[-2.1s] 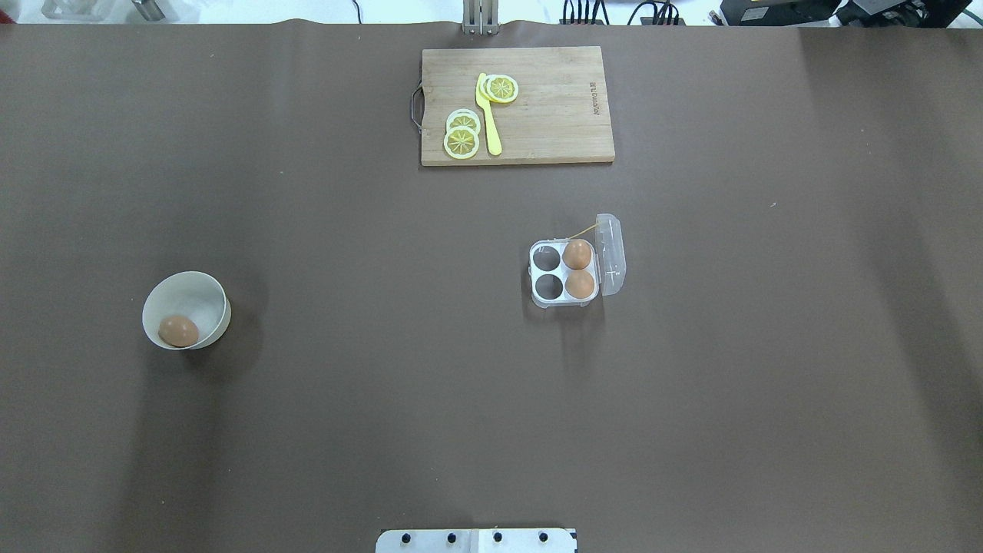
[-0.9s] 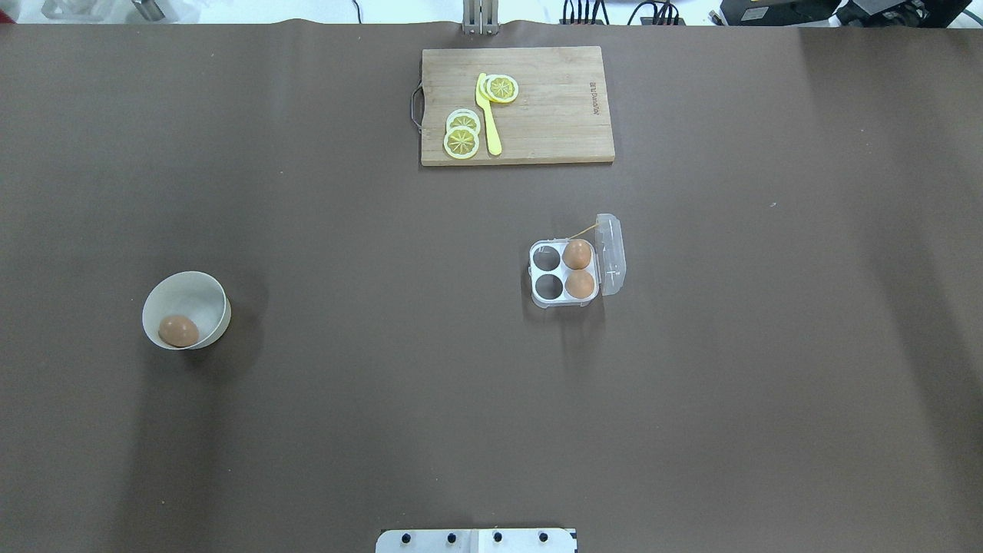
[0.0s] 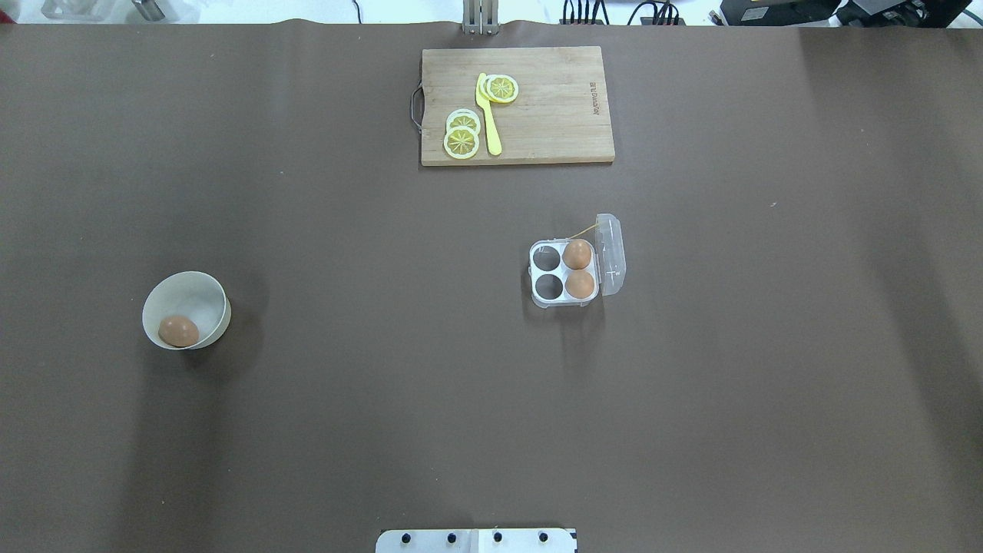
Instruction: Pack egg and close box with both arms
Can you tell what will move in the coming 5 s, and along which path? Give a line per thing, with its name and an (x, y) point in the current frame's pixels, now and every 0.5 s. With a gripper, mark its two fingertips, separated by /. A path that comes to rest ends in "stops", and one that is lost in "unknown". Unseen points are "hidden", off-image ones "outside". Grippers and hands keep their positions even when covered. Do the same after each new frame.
robot's left gripper: outside outside outside outside outside (101, 293)/(155, 256) (154, 320)/(195, 286) (164, 325)/(199, 297) (167, 328)/(199, 301) (167, 335)/(200, 309) (167, 337)/(199, 312)

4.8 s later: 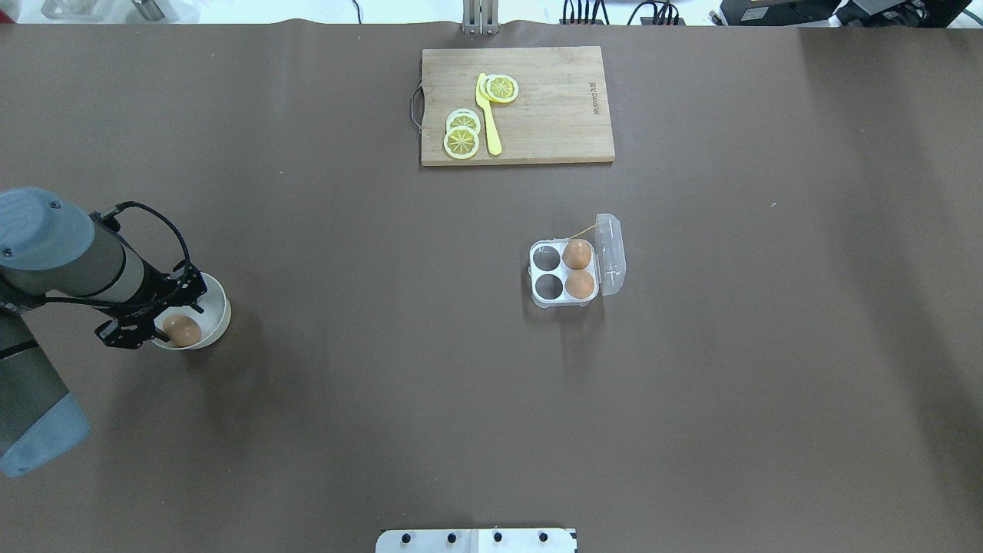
brown egg: (181, 330) (184, 330) (187, 330) (221, 296) (266, 250) (375, 202) (449, 206) (503, 241) (538, 261) (545, 263) (550, 268)
robot's left gripper: (167, 336)/(199, 311) (168, 339)/(199, 314) (174, 340)/(199, 320) (183, 337)/(208, 318) (236, 261)/(264, 248) (363, 187)/(390, 183) (443, 208)/(468, 213) (501, 244)/(526, 254) (526, 257)/(551, 269) (536, 258)/(562, 270) (538, 261)/(563, 274)

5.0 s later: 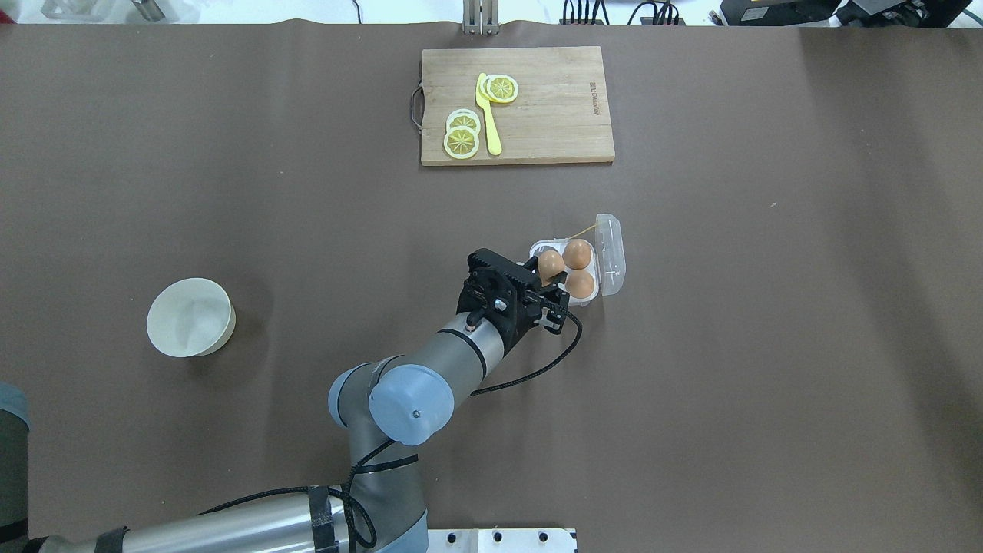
brown egg: (550, 267) (553, 271) (555, 276) (551, 284) stops
robot's left gripper: (538, 261)/(563, 274) (542, 266)/(567, 279) (536, 263)/(576, 284) (536, 239)/(588, 263) (461, 210)/(470, 212) (327, 196)/(327, 196) (166, 190)/(167, 190) outside/(34, 189) outside outside outside
robot's right gripper: outside outside outside outside (927, 186)/(978, 180) (783, 186)/(835, 179) (698, 226)/(714, 224) (665, 249)/(668, 249) (640, 253)/(640, 253) (609, 249)/(609, 249) (576, 248)/(576, 248)

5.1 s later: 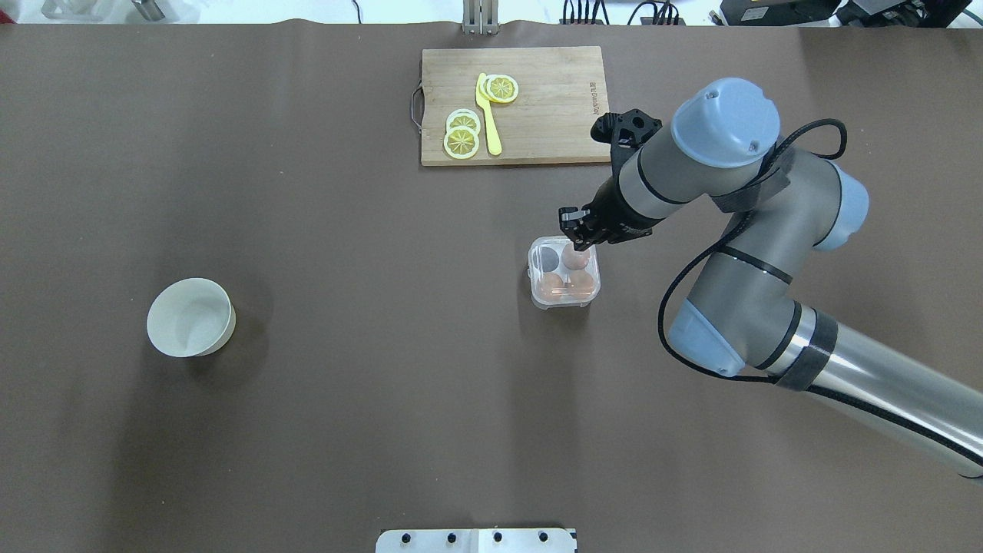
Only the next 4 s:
robot's right gripper: (579, 242)/(579, 242) (687, 185)/(687, 185) (897, 177)/(897, 177) outside outside outside stops

